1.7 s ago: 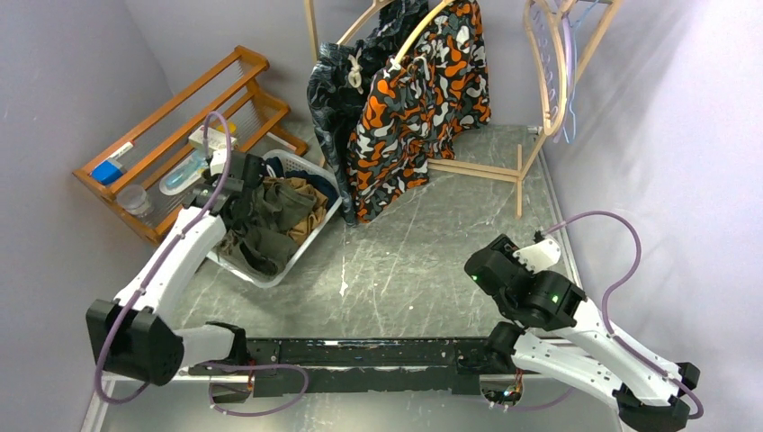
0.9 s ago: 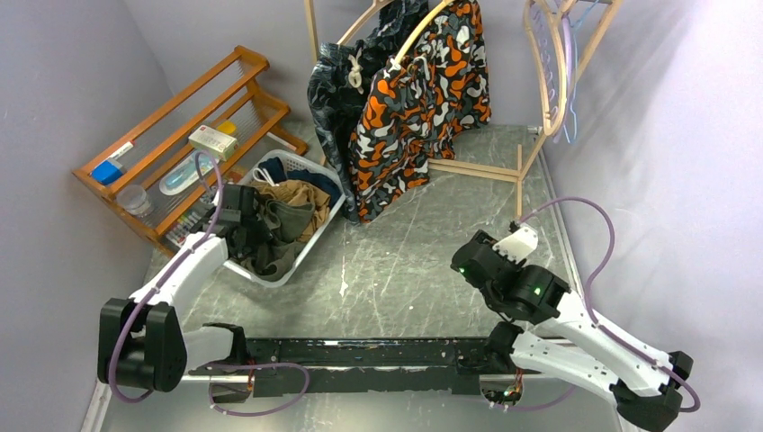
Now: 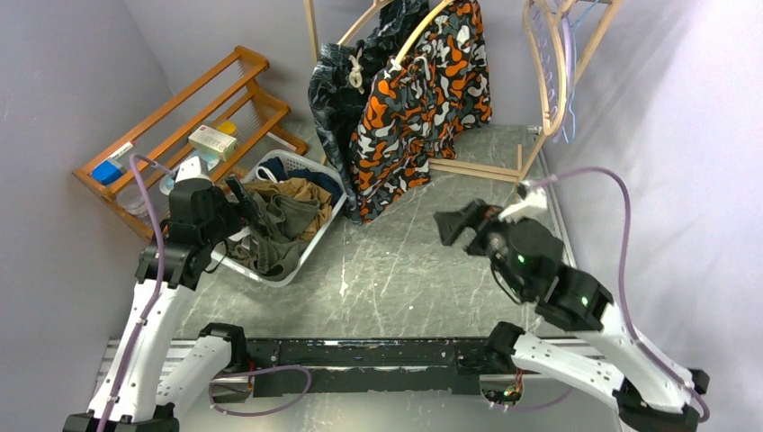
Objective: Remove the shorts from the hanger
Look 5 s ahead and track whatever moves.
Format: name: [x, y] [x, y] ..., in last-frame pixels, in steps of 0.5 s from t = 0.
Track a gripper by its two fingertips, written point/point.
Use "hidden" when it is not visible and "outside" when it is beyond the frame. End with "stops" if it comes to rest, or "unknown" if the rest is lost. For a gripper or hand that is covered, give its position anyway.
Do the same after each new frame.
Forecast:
orange camouflage shorts: [417, 107] [417, 107] [417, 107] [420, 107] [422, 111] [423, 112] [422, 122] [434, 121] [430, 121] [424, 126] [420, 130]
yellow hanger: [427, 31] [428, 31] [429, 31] [432, 32] [436, 32] [440, 31] [449, 36] [459, 37] [456, 36] [455, 34] [458, 30]
robot's left gripper: [224, 220]/[257, 204] [224, 233]/[259, 219] stops
robot's right gripper: [436, 212]/[470, 217] [384, 141]/[428, 146] [367, 75]/[412, 88] [390, 67]/[428, 81] [408, 56]/[445, 68] [407, 65]/[426, 69] [425, 53]/[445, 58] [430, 52]/[451, 53] [431, 52]/[452, 51] [437, 39]/[445, 39] [426, 26]/[463, 37]

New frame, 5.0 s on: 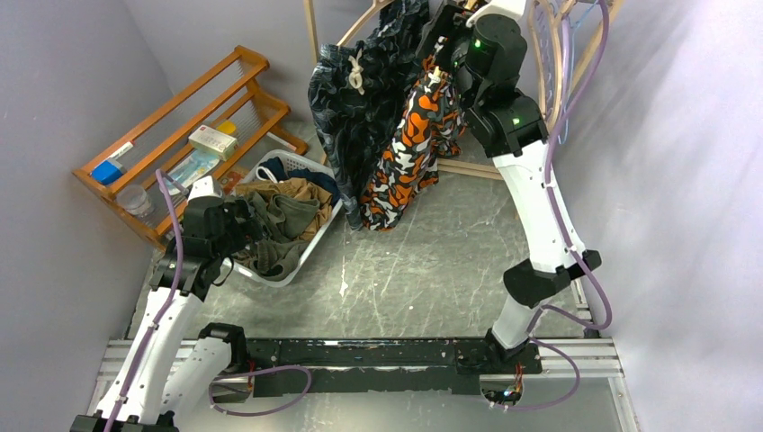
orange camouflage shorts: [420, 130] [426, 127] [430, 119] [431, 117] [434, 143] [436, 175] [423, 203] [408, 230] [408, 237] stops
yellow hanger: [458, 30] [460, 27] [456, 26] [459, 26] [457, 66] [454, 113] [434, 173] [410, 234] [405, 241] stops
robot's left gripper: [225, 237]/[259, 224] [225, 237]/[259, 224] [225, 237]/[259, 224] [225, 237]/[259, 224] [225, 237]/[259, 223] [224, 236]/[258, 223] [245, 228]/[273, 219] [283, 206]/[307, 207] [338, 223]/[360, 231] [345, 213]/[364, 218] [351, 213]/[352, 213]
robot's right gripper: [426, 27]/[463, 38] [429, 47]/[451, 58] [432, 52]/[434, 54] [434, 43]/[437, 44] [439, 61]/[441, 62] [437, 131]/[440, 131] [433, 229]/[434, 228] [421, 271]/[421, 269] [416, 275]/[416, 274] stops

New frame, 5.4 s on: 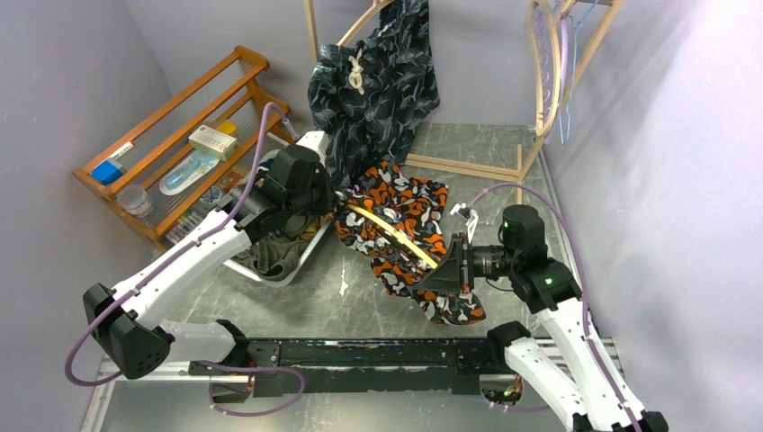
yellow hanger: [404, 242] [406, 248] [408, 244] [409, 242] [409, 241] [409, 243] [408, 243] [414, 239] [424, 232] [435, 226] [440, 227]
robot's left gripper: [335, 198]/[336, 198] [314, 198]/[315, 197] [311, 201]/[334, 201] [345, 223]/[370, 229] [359, 215]/[375, 219] [362, 203]/[363, 203] [345, 196]/[345, 196] [343, 205]/[344, 205] [345, 210]/[346, 210] [353, 232]/[371, 236] [394, 253]/[415, 266]
robot's right gripper: [419, 285]/[419, 285] [424, 296]/[424, 295] [417, 281]/[417, 281] [413, 274]/[413, 273] [414, 277]/[414, 277] [417, 284]/[418, 284] [424, 292]/[424, 292] [425, 288]/[425, 288] [425, 275]/[425, 274] [422, 247]/[423, 247] [429, 246]/[430, 247]

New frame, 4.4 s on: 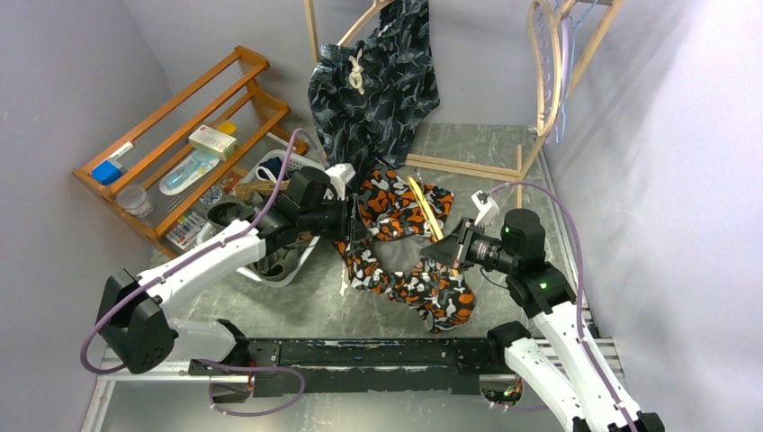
yellow hanger: [434, 226] [439, 227] [444, 228] [449, 226] [446, 223] [449, 215] [452, 215] [453, 219] [456, 217] [456, 215] [464, 213]
robot's left gripper: [355, 232]/[369, 234] [386, 249]/[406, 260] [435, 269]/[454, 287] [444, 298]/[446, 300] [396, 320]/[397, 320] [422, 309]/[423, 310] [358, 275]/[375, 281] [376, 248]/[401, 255] [426, 256]/[446, 271] [436, 256]/[454, 269] [439, 262]/[441, 263]
robot's right gripper: [422, 250]/[423, 250] [428, 244]/[429, 245] [431, 245]/[432, 246] [432, 240]/[433, 241] [428, 228]/[429, 229] [432, 204]/[433, 205] [426, 202]/[427, 202] [423, 221]/[424, 221] [433, 213]/[433, 213] stops

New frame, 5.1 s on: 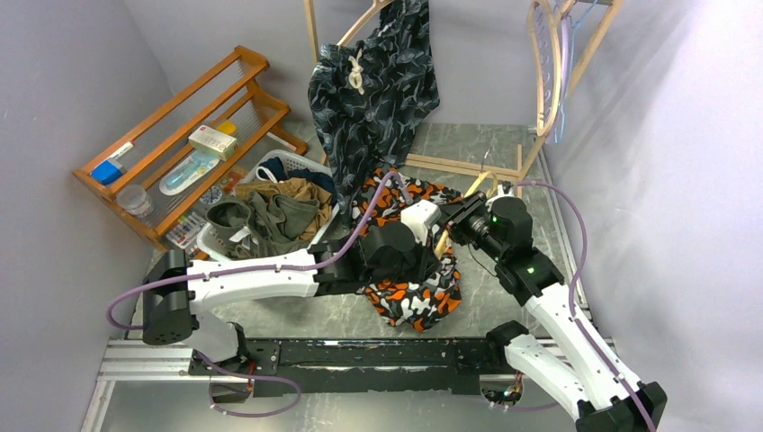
yellow hanger: [467, 212] [433, 208] [429, 203] [434, 196] [441, 165] [440, 112] [448, 78] [458, 50] [471, 38] [481, 45] [480, 51]
robot's left gripper: [438, 261]/[440, 262] [419, 256]/[421, 257] [415, 249]/[418, 250] [415, 244]/[420, 246] [379, 232]/[404, 242] [348, 241]/[379, 247] [337, 243]/[372, 245] [336, 241]/[370, 241] [338, 243]/[371, 243] [340, 245]/[373, 245] [340, 252]/[373, 250]
robot's right gripper: [428, 207]/[430, 212] [415, 215]/[422, 228] [405, 222]/[408, 228] [408, 223]/[408, 224] [410, 199]/[410, 200] [406, 149]/[407, 149] [395, 98]/[396, 98] [418, 71]/[419, 72] [435, 76]/[436, 77] [435, 83]/[455, 94] [425, 192]/[438, 185]

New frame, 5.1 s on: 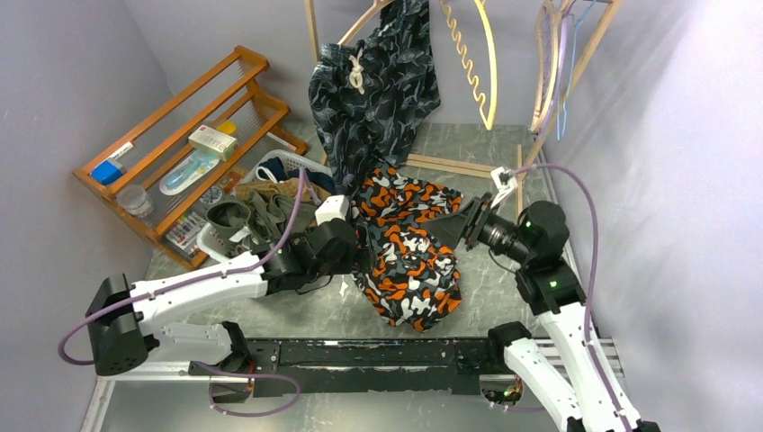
orange camouflage shorts: [408, 246] [408, 246] [408, 246] [410, 247] [416, 248] [400, 245] [391, 246] [394, 249] [397, 250] [394, 248] [389, 245]
robot's left gripper: [341, 256]/[375, 254] [374, 267]/[405, 268] [388, 266]/[419, 268] [395, 265]/[421, 263] [413, 280]/[416, 280] [398, 252]/[400, 252] [365, 225]/[368, 226] [385, 271]/[414, 284] [401, 276]/[405, 278] [396, 249]/[397, 250] [358, 184]/[359, 185]
robot's right gripper: [423, 222]/[435, 217] [442, 261]/[458, 273] [436, 279]/[442, 284] [419, 291]/[422, 295] [417, 289]/[420, 294] [438, 248]/[452, 262] [453, 249]/[469, 265] [466, 254]/[481, 274] [470, 258]/[485, 279] stops

